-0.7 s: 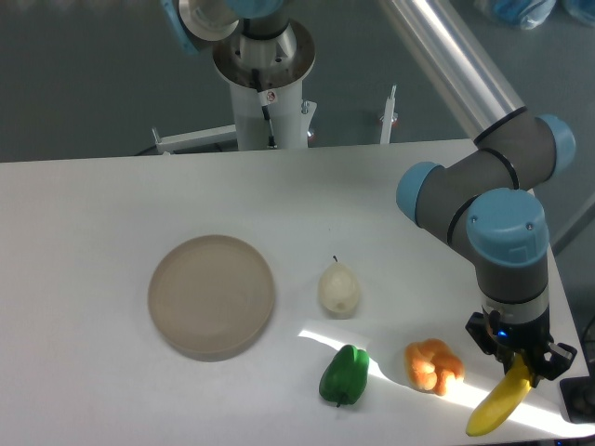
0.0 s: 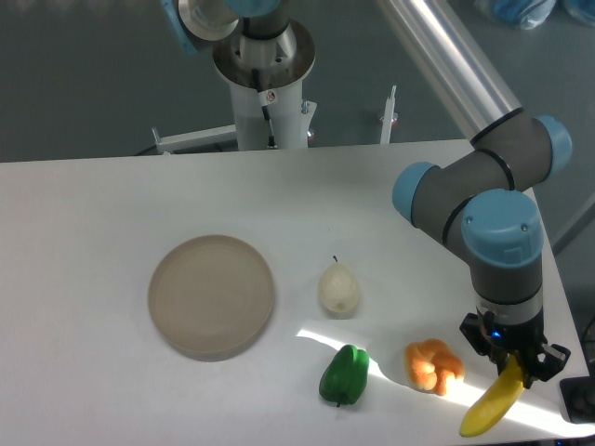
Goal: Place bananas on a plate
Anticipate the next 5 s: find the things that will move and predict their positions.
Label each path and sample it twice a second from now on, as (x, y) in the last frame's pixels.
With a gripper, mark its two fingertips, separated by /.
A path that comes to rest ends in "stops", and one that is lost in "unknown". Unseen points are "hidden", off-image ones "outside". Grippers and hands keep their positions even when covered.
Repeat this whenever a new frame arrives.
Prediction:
yellow banana: (511, 371) (458, 345) (400, 321) (327, 307) (253, 293) (226, 289) (223, 291) stops
gripper: (527, 384)/(506, 375) (500, 371)/(479, 363) (406, 323)/(386, 316) (289, 302)/(272, 297) (250, 289)/(234, 284) (236, 286)/(221, 281) (234, 292)/(219, 287) (234, 293)/(219, 287) (235, 294)/(219, 288) (249, 299)/(205, 284) (304, 310)/(252, 298)

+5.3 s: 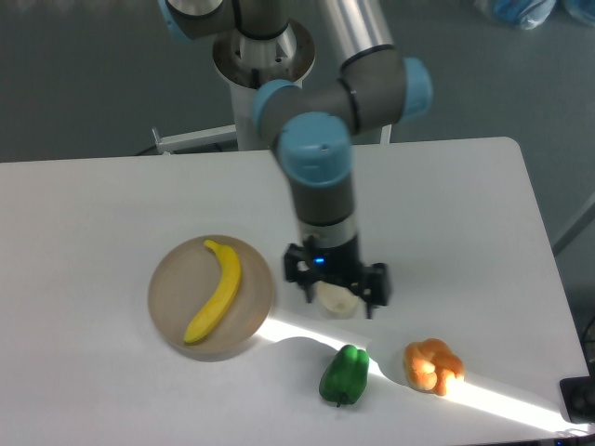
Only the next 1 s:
gripper: (374, 315)/(318, 301) (428, 310)/(375, 289) (434, 309)/(382, 286)

